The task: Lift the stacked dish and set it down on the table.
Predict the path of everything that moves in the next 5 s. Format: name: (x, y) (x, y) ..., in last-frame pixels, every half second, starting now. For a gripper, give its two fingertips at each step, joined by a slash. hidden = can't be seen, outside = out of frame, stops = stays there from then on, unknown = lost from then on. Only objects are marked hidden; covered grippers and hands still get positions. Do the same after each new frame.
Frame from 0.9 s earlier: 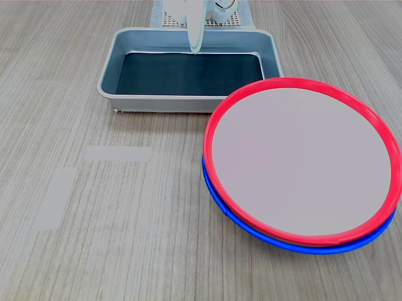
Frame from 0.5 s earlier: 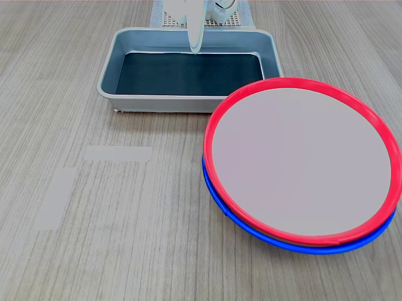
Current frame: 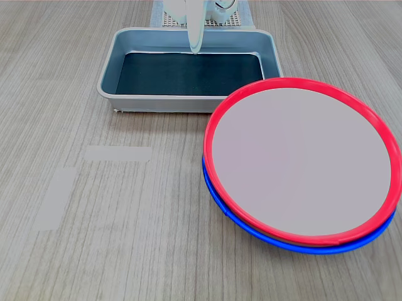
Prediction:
red-rimmed dish: (303, 162) (303, 162) (303, 162) (303, 162) (305, 162) (306, 164) (308, 171) (263, 118) (93, 120) (95, 156) (99, 174)
white robot gripper: (195, 53)/(196, 51) (195, 53)/(196, 51) (212, 40)/(219, 36) (236, 54)/(259, 57) (258, 82)/(288, 89) (270, 101)/(298, 110) (267, 108)/(279, 113) (232, 58)/(233, 56) (113, 65)/(109, 64) (112, 99)/(108, 100) (115, 117)/(112, 119)

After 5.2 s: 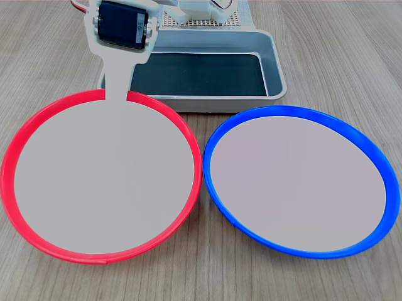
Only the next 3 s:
white robot gripper: (118, 119)/(115, 122) (111, 124)/(107, 127) (120, 116)/(116, 117) (152, 88)/(150, 87) (184, 60)/(183, 56) (196, 50)/(196, 46) (195, 53)/(196, 50)

